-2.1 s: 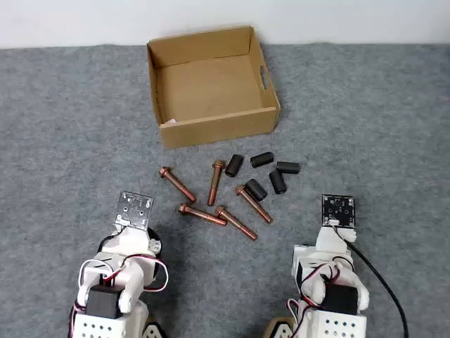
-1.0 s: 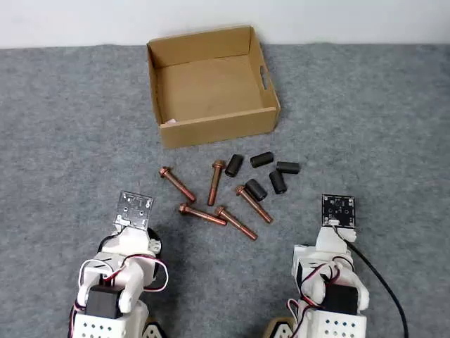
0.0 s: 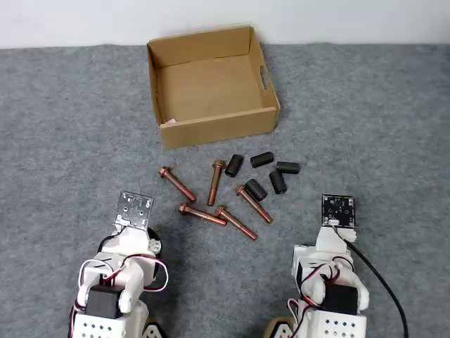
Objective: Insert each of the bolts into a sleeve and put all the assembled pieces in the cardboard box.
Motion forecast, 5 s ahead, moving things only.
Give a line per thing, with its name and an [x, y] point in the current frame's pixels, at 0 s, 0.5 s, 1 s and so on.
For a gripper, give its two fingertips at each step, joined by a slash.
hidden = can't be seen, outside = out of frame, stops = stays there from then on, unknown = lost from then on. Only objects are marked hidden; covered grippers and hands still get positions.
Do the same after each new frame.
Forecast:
right gripper: [314, 252]/[319, 252] [313, 251]/[319, 251] [312, 226]/[319, 226] [315, 202]/[323, 200] [283, 185]/[297, 179] [267, 183]/[286, 176] [269, 184]/[285, 178] [274, 186]/[287, 181] [283, 191]/[295, 187] [302, 213]/[314, 213] [320, 236]/[334, 238]

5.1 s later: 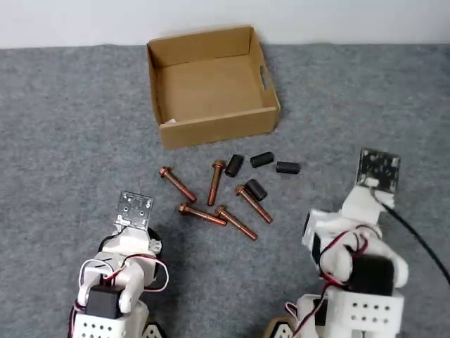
black sleeve: hidden hidden hidden hidden hidden hidden hidden [325, 227] [310, 223] [270, 221] [236, 221]
copper bolt: [215, 182] [215, 182] [215, 182] [215, 182] [216, 182] [217, 181] [215, 180] [206, 173] [193, 174] [183, 168] [182, 179]
left gripper: [141, 231]/[146, 232] [146, 204]/[152, 205] [149, 166]/[158, 167] [186, 168]/[203, 174] [197, 169]/[211, 175] [207, 170]/[219, 175] [213, 169]/[223, 174] [205, 158]/[215, 162] [189, 153]/[200, 155] [173, 152]/[186, 152] [166, 170]/[180, 169]
right gripper: [324, 240]/[337, 244] [319, 245]/[333, 248] [319, 245]/[333, 248] [319, 245]/[333, 248] [319, 245]/[333, 248] [319, 245]/[333, 248] [319, 242]/[333, 245] [317, 228]/[333, 231] [301, 223]/[318, 224] [262, 222]/[279, 219] [228, 224]/[244, 215]

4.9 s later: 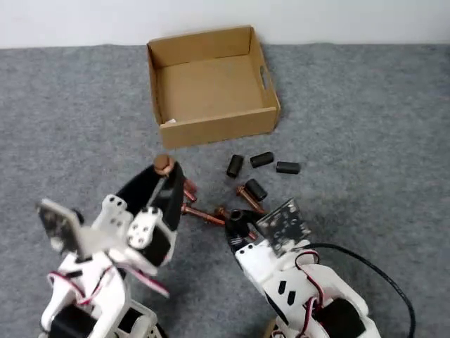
black sleeve: [238, 221] [230, 219] [227, 217] [227, 217] [224, 218] [230, 214] [274, 201] [257, 143] [244, 96] hidden hidden
copper bolt: [176, 175] [203, 197] [202, 196] [215, 206] [224, 216] [230, 212] [274, 199] [257, 141] [244, 93] [243, 89] hidden
left gripper: [160, 166]/[175, 165] [187, 186]/[202, 186] [185, 186]/[201, 186] [200, 196]/[217, 199] [207, 203]/[236, 217] [180, 192]/[196, 201] [127, 199]/[134, 198] [127, 204]/[133, 203] [127, 208]/[133, 207] stops
right gripper: [230, 224]/[245, 216] [221, 223]/[237, 213] [218, 221]/[234, 210] [218, 220]/[234, 209] [216, 220]/[232, 208] [221, 218]/[238, 205] [265, 201]/[283, 196] [249, 142]/[266, 139] [236, 94]/[252, 92] [236, 93]/[250, 92] [233, 102]/[250, 100]

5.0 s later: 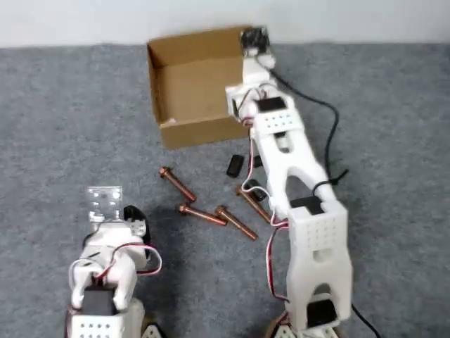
black sleeve: [234, 165] [234, 165] [234, 165] [234, 165] [235, 167] [235, 168] [245, 167] [260, 166] hidden [309, 225] [309, 226]
left gripper: [127, 208]/[133, 207] [127, 208]/[133, 207] [127, 208]/[132, 207] [127, 208]/[132, 207] [127, 208]/[132, 207] [127, 208]/[132, 207] [129, 209]/[135, 208] [132, 211]/[138, 210] [130, 209]/[138, 208] [129, 199]/[142, 193] [142, 181]/[159, 173]
right gripper: [233, 102]/[250, 100] [245, 106]/[263, 103] [244, 132]/[262, 128] [227, 159]/[247, 157] [225, 166]/[243, 165] [227, 168]/[242, 167] [238, 168]/[251, 168] [253, 166]/[267, 167] [294, 188]/[309, 191] [302, 220]/[318, 224] [301, 227]/[317, 231]

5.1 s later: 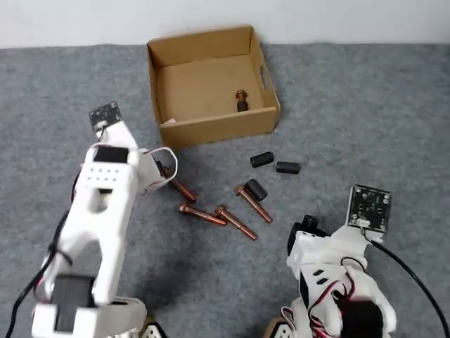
black sleeve: [309, 227] [309, 227] [309, 227] [309, 227] [301, 228] [286, 229] [233, 222] [222, 221] [214, 221] [214, 221] [222, 215]
copper bolt: [177, 184] [177, 184] [176, 186] [171, 192] [166, 190] [162, 182] [171, 180] [182, 187] [194, 196] [205, 209] [219, 210]
copper bolt: [202, 215] [202, 215] [202, 216] [201, 223] [201, 226] stops
left gripper: [146, 177]/[162, 168] [154, 180]/[172, 170] [160, 182]/[178, 173] [160, 185]/[173, 180] [157, 180]/[169, 177] [151, 170]/[166, 168] [155, 170]/[171, 167] [166, 175]/[182, 173] [177, 184]/[196, 186] [189, 200]/[214, 210] [186, 208]/[212, 220]
right gripper: [300, 227]/[317, 232] [300, 228]/[317, 232] [300, 228]/[317, 232] [300, 228]/[317, 232] [293, 230]/[310, 232] [278, 231]/[295, 230] [225, 227]/[242, 218] [214, 227]/[230, 215] [207, 227]/[223, 214] [207, 227]/[223, 214] [214, 220]/[230, 209]

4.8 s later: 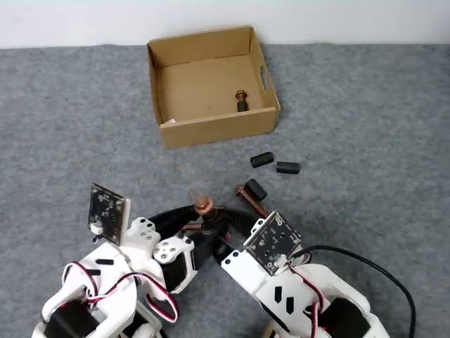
black sleeve: [214, 221] [233, 206] [251, 191] [267, 165] [243, 93] [226, 80] hidden hidden hidden hidden hidden
copper bolt: [212, 216] [231, 201] [250, 187] [267, 162] [243, 90] [225, 79] [224, 99] [224, 107] hidden hidden hidden
left gripper: [196, 209]/[225, 224] [172, 205]/[193, 214] [147, 202]/[161, 204] [129, 198]/[136, 196] [136, 202]/[142, 201] [134, 205]/[141, 204] [132, 205]/[138, 205] stops
right gripper: [207, 227]/[223, 214] [225, 210]/[241, 201] [242, 193]/[260, 188] [257, 163]/[276, 163] [235, 94]/[251, 92] [218, 83]/[233, 81] [218, 103]/[232, 100] [218, 114]/[235, 111] [225, 133]/[244, 128] [234, 159]/[254, 152] [244, 185]/[264, 176]

